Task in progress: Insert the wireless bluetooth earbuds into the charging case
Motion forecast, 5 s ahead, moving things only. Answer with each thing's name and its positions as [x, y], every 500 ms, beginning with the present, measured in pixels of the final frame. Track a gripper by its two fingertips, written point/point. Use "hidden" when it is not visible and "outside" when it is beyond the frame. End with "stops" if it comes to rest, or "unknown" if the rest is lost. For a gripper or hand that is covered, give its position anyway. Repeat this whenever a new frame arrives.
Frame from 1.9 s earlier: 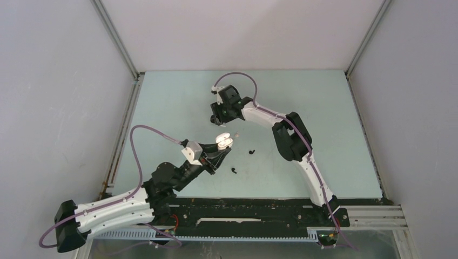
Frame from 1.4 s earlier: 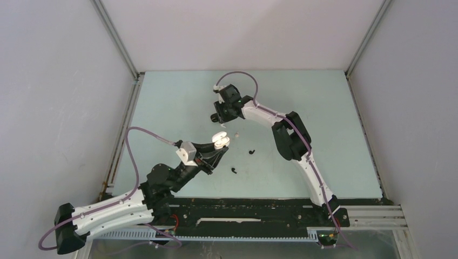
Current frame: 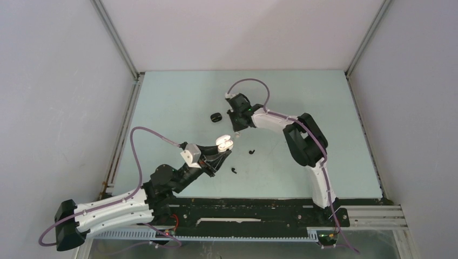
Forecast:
white charging case: [225, 143] [232, 146] [238, 147] [238, 147] [237, 147] [236, 149] [235, 151] [233, 152] [233, 152] [233, 152] [237, 154]
white earbud: [236, 133] [269, 137] [273, 146] [274, 147] [274, 147] [274, 147] [274, 147] [274, 147] [274, 148] [272, 148] [271, 143]
robot's left gripper: [228, 147]/[231, 150] [235, 150]/[237, 153] [240, 152]/[242, 155] [240, 150]/[242, 154] [240, 151]/[242, 155] [238, 153]/[241, 156] [238, 155]/[240, 158] stops
robot's right gripper: [235, 128]/[238, 127] [267, 133]/[270, 132] [271, 141]/[275, 142] [273, 134]/[281, 135] [279, 134]/[284, 126] [280, 142]/[282, 134] [277, 146]/[279, 138] [273, 148]/[275, 140] stops

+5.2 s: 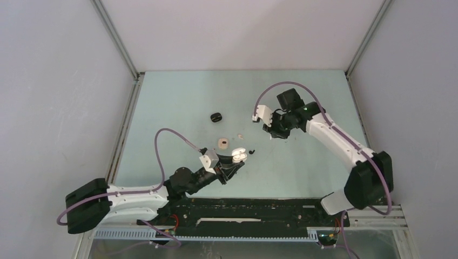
white charging case: [240, 155] [249, 147] [249, 142] [248, 142] [247, 144] [248, 146] [249, 146] stops
white earbud: [271, 137] hidden [276, 122] [259, 135] [249, 143] [249, 145] [249, 146] [249, 148] [249, 148] [249, 148] hidden
robot's left gripper: [241, 158]/[244, 162] [251, 151]/[254, 154] [252, 146]/[255, 149] [250, 143]/[253, 146] [251, 147]/[254, 150] [253, 149]/[255, 153] stops
robot's right gripper: [273, 136]/[273, 133] [283, 119]/[284, 115] [277, 120]/[279, 116] [254, 137]/[255, 134] [250, 144]/[251, 142] [249, 146]/[250, 143] [249, 147]/[249, 145] [248, 149]/[248, 147] [248, 151]/[248, 148] [249, 154]/[249, 146] [249, 152]/[247, 142]

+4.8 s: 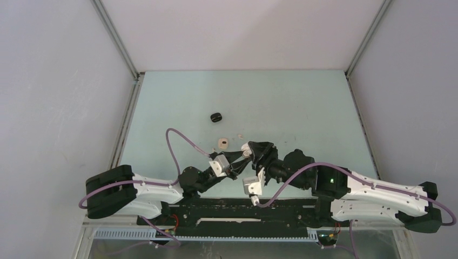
white charging case: [247, 150] [247, 150] [247, 150] [253, 152] [260, 156] [263, 155] [264, 153] [261, 153] [263, 152] [267, 150] [272, 148]
robot's left gripper: [252, 152]/[254, 155] [252, 152]/[254, 156] [251, 151]/[254, 155] [254, 155]/[256, 158] [262, 160]/[263, 164] [264, 161]/[265, 164] [265, 157]/[267, 161] [262, 157]/[263, 160] [262, 160]/[263, 164] [265, 158]/[266, 161] [268, 153]/[270, 155]
robot's right gripper: [249, 153]/[248, 143] [249, 153]/[246, 142] [255, 163]/[246, 140] [290, 146]/[294, 121] [285, 152]/[283, 138] [288, 131]/[286, 121] [293, 92]/[292, 91] [272, 118]/[282, 104] [272, 157]/[273, 137] [266, 170]/[263, 151] [277, 149]/[283, 132]

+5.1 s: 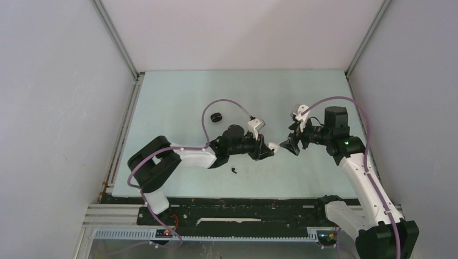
white charging case: [273, 147] [281, 138] [277, 142] [274, 146] [273, 147] [273, 147] [273, 147] [273, 147] [273, 147] [273, 147] hidden
robot's left gripper: [272, 151]/[274, 153] [281, 143]/[283, 143] [276, 150]/[280, 149] [273, 152]/[278, 151] [250, 146]/[257, 147] [219, 138]/[229, 139] [217, 145]/[226, 146] [220, 144]/[229, 145] [220, 146]/[228, 148] [241, 156]/[246, 163] [250, 153]/[255, 161]
robot's right gripper: [280, 144]/[288, 128] [288, 133]/[301, 121] [289, 133]/[301, 121] [288, 133]/[301, 121] [288, 134]/[300, 122] [287, 135]/[299, 123] [287, 135]/[299, 123] [287, 136]/[298, 124] [286, 137]/[297, 125] [271, 147]/[278, 140] [264, 153]/[268, 148]

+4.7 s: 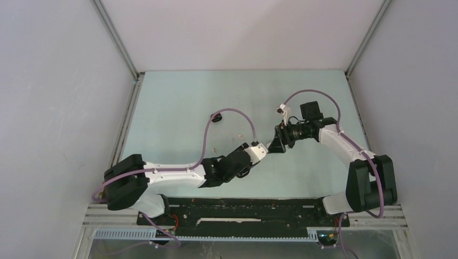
pink charging case: hidden hidden hidden hidden [283, 137] [281, 140] [279, 141] [279, 141] [275, 147] [268, 155] [260, 163]
robot's left gripper: [244, 153]/[249, 160] [253, 155]/[257, 163] [256, 156]/[260, 163] [250, 152]/[257, 160] [261, 144]/[265, 150] [274, 142]/[275, 147] [276, 143]/[277, 147] [280, 142]/[280, 144] [270, 157]/[271, 159] [260, 165]/[261, 169] [255, 167]/[256, 171]
robot's right gripper: [267, 151]/[272, 145] [262, 153]/[265, 149] [260, 156]/[261, 154] [269, 150]/[268, 149] [285, 139]/[284, 136] [283, 142]/[282, 139] [281, 143]/[280, 141] [281, 144]/[280, 141] [283, 144]/[282, 136] [272, 163]/[274, 145] [267, 168]/[267, 156]

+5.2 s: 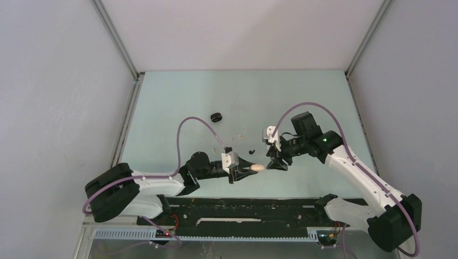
pink charging case: [257, 167] [257, 168] [257, 166] [258, 165] [260, 165] [259, 165] [258, 164] [260, 163] [256, 161] [243, 159] [232, 158]
robot's left gripper: [256, 167]/[257, 171] [257, 168]/[257, 172] [257, 166]/[258, 173] [259, 168]/[261, 175] [261, 168]/[262, 173] [261, 168]/[261, 172] [261, 168]/[261, 171] [261, 168]/[262, 171] [260, 167]/[261, 171] [244, 161]/[246, 165] [236, 165]/[238, 168]
robot's right gripper: [266, 167]/[266, 156] [263, 174]/[261, 163] [260, 169]/[260, 167] [264, 167]/[263, 164] [264, 167]/[264, 164] [263, 168]/[263, 164] [262, 170]/[261, 161] [262, 160]/[262, 151] [273, 145]/[273, 140] [265, 138]/[267, 134] [241, 130]/[243, 127]

